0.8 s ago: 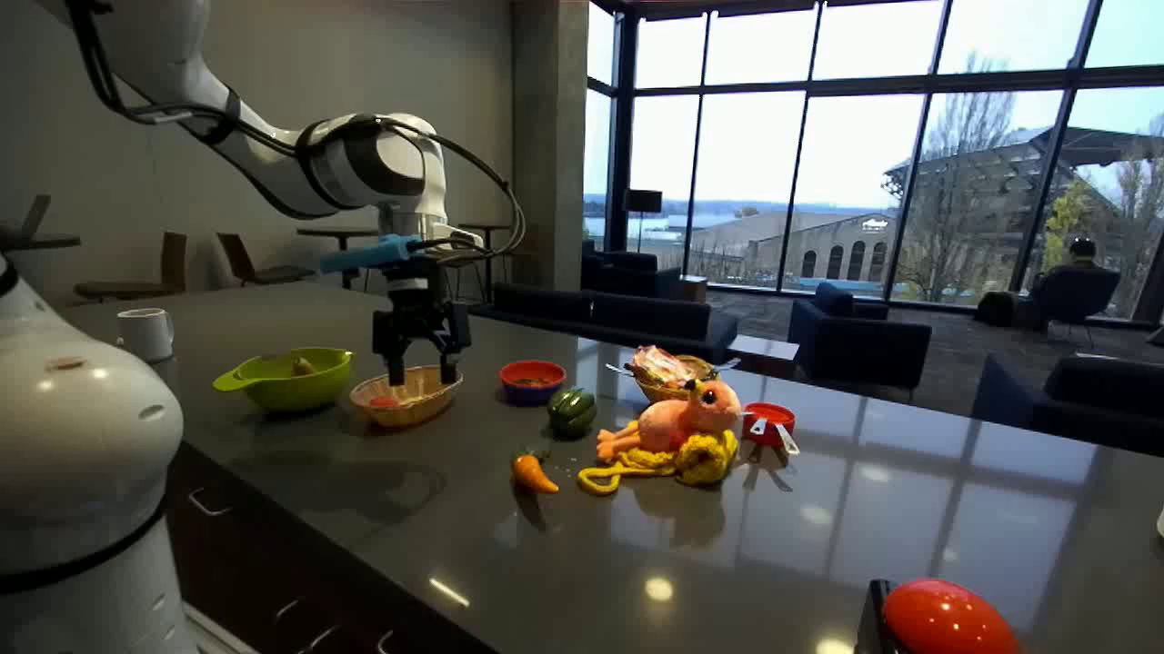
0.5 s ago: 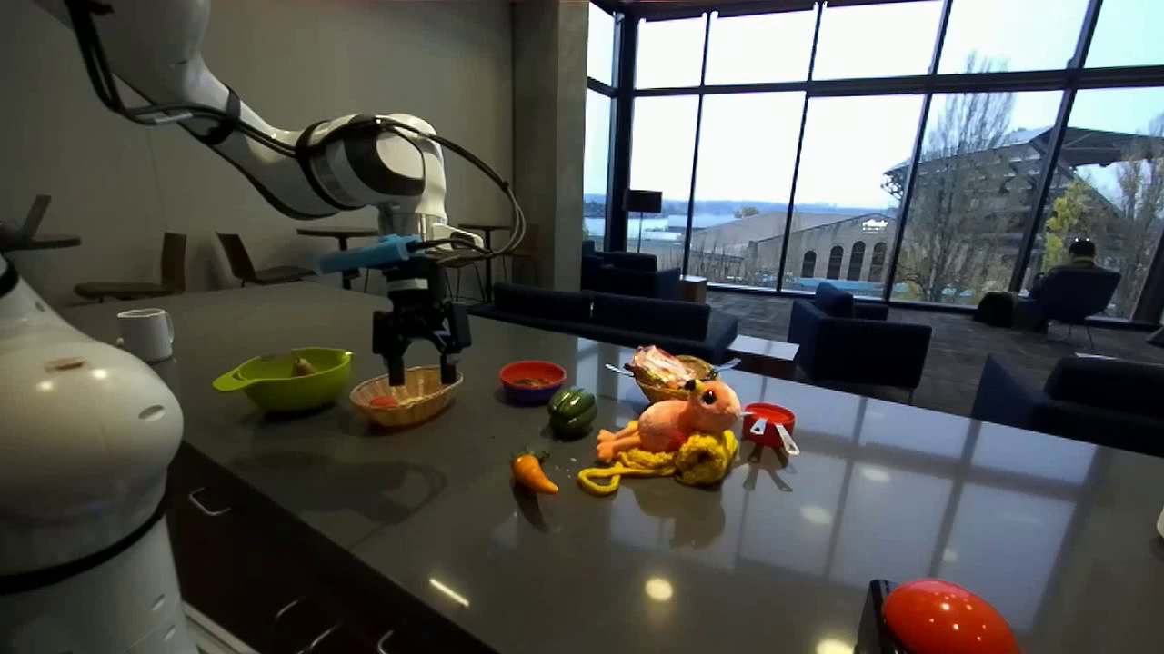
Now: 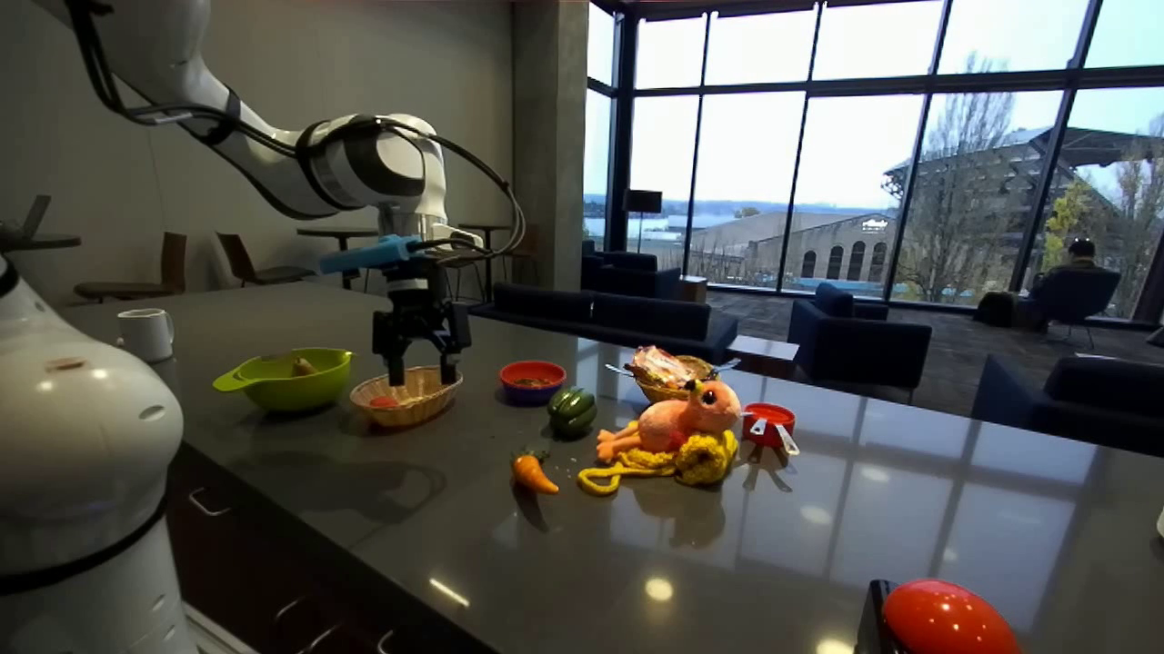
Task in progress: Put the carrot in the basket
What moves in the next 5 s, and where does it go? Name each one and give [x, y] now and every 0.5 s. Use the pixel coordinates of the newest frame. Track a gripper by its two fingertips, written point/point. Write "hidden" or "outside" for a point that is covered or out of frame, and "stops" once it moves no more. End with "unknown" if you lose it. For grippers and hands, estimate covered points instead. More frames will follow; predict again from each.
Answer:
orange toy carrot: [533, 472] [533, 472] [533, 472] [533, 472] [533, 472] [533, 472] [529, 474] [523, 468] [489, 436] [453, 414] [417, 391]
gripper: [449, 385]/[400, 387] [461, 384]/[408, 389] [503, 391]/[444, 410] [521, 419]/[462, 442] [525, 441]/[467, 466] [542, 453]/[487, 478] [546, 479]/[513, 494] [541, 479]/[521, 488] [507, 446]/[486, 454] [458, 395]/[438, 403] [421, 375]/[403, 382]

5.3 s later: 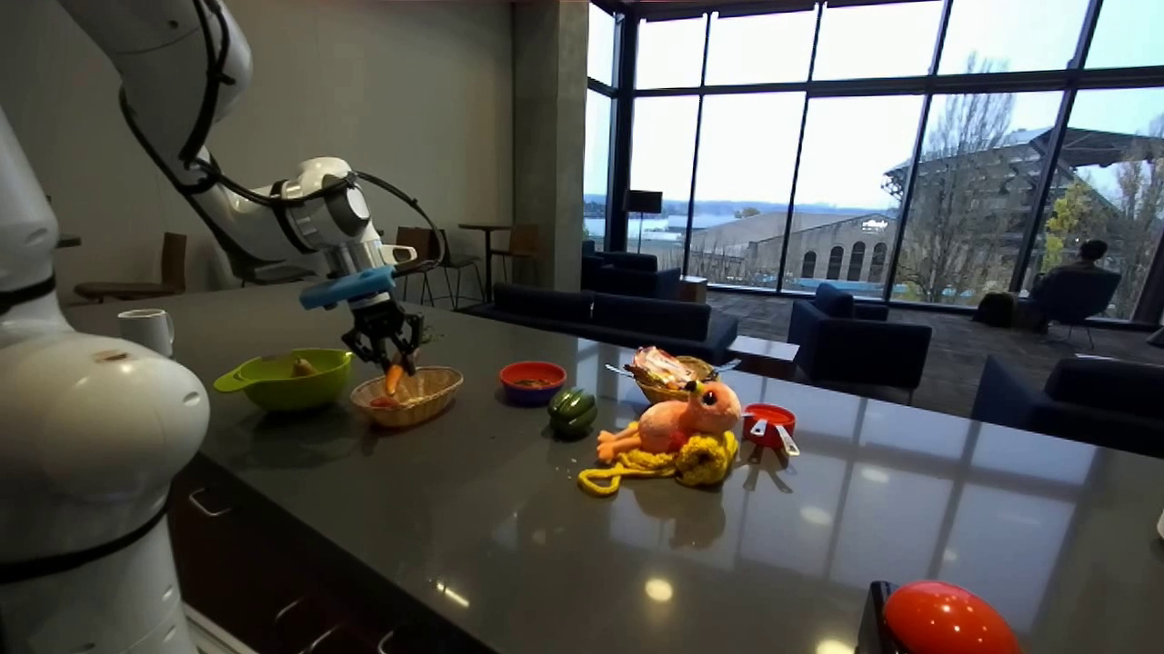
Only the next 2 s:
gripper: [412, 375]/[395, 379] [420, 374]/[404, 378] [414, 380]/[398, 382] [427, 374]/[396, 378] [442, 377]/[397, 383]

